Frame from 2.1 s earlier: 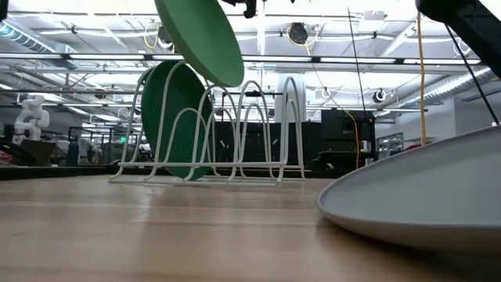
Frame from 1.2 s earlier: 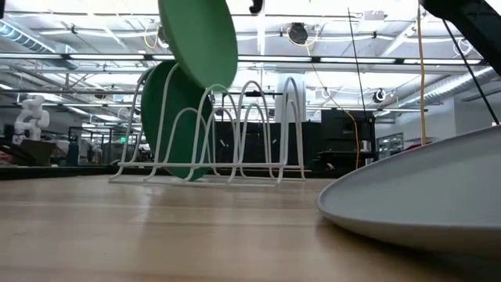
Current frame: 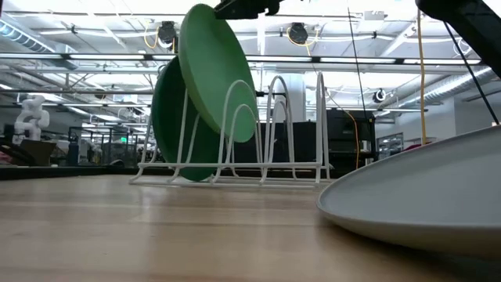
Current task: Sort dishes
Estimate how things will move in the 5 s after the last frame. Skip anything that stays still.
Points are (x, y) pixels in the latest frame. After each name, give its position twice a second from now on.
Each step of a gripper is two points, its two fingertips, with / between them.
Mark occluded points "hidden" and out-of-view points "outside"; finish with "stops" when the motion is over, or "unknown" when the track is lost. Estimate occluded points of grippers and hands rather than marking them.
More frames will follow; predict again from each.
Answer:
light green plate: (218, 73) (215, 91) (219, 102) (222, 114) (224, 118) stops
gray plate: (458, 192) (458, 192) (458, 192) (458, 192) (458, 192) (458, 192) (458, 192) (456, 193) (411, 211) (386, 223) (371, 223)

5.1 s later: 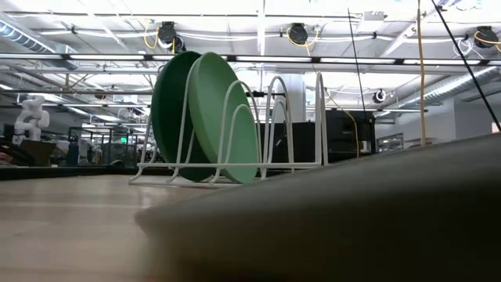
gray plate: (368, 223) (297, 235) (262, 243) (289, 181) (315, 120) (334, 64) (319, 33) (304, 2) (273, 7) (256, 8) (213, 0)

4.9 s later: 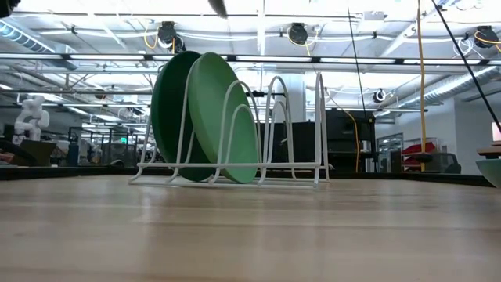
gray plate: (213, 0) hidden hidden hidden hidden (321, 8) (312, 35) (302, 68) (291, 102) (296, 108) (298, 110)
right gripper: outside outside outside outside outside outside outside outside (269, 52)/(276, 54) (264, 64)/(273, 66) (275, 48)/(286, 50)

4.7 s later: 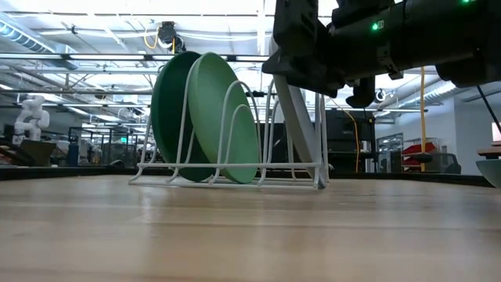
teal plate: (498, 173) (498, 173) (498, 173) (498, 173) (498, 173) (498, 173) (498, 173) (498, 173) (493, 164) (454, 124) (375, 28)
right gripper: (261, 68)/(272, 70) (283, 34)/(294, 36) (304, 2)/(315, 3) outside outside outside (467, 84)/(474, 85) outside outside (431, 43)/(438, 47) outside

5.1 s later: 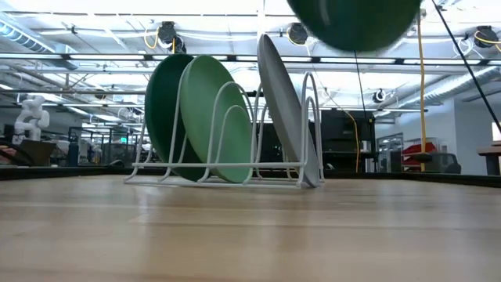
teal plate: (354, 2) hidden (191, 4) (210, 39) (226, 70) (232, 84) (243, 103) (256, 117) stops
right gripper: outside outside outside outside (178, 35)/(192, 36) (168, 37)/(199, 34) (161, 31)/(202, 28) outside outside outside outside

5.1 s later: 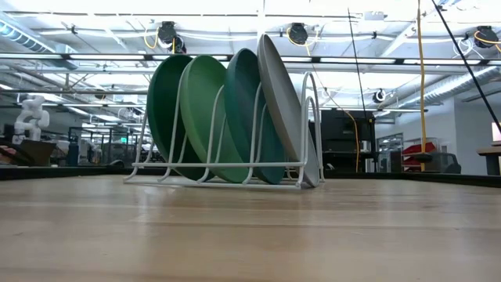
left gripper: outside outside outside outside outside (109, 2)/(107, 4) (113, 12)/(111, 15) (119, 42)/(117, 45) (122, 56)/(120, 58) (128, 61)/(125, 63) (128, 63)/(125, 66)
right gripper: outside outside (350, 52)/(351, 42) (341, 56)/(341, 46) outside (397, 7)/(400, 9) (385, 35)/(387, 38) (378, 50)/(380, 53) (381, 59)/(384, 62) (393, 38)/(395, 41) (406, 38)/(408, 42)

